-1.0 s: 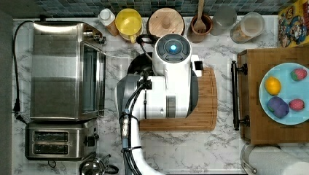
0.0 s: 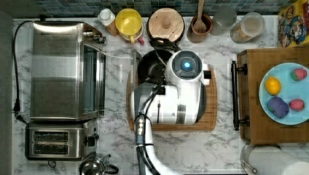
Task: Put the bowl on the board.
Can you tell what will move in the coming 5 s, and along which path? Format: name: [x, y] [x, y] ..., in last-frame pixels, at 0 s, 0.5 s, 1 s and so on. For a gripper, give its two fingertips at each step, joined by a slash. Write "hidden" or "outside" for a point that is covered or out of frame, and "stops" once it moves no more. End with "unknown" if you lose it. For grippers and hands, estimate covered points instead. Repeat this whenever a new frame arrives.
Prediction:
black bowl: [158, 70] [180, 85] [195, 95] [197, 96] stops
robot gripper: [173, 74]/[177, 75] [194, 91]/[198, 92] [208, 101]/[212, 103] [209, 103]/[213, 105] [208, 104]/[212, 106] [209, 105]/[213, 107] [209, 105]/[213, 107] [209, 105]/[213, 107] stops

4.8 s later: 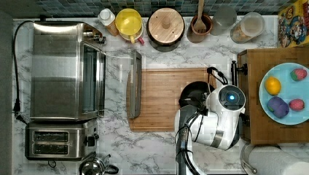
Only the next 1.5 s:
robot gripper: [208, 104]/[212, 106] [206, 103]/[214, 107] [203, 102]/[216, 109] [201, 101]/[217, 109]

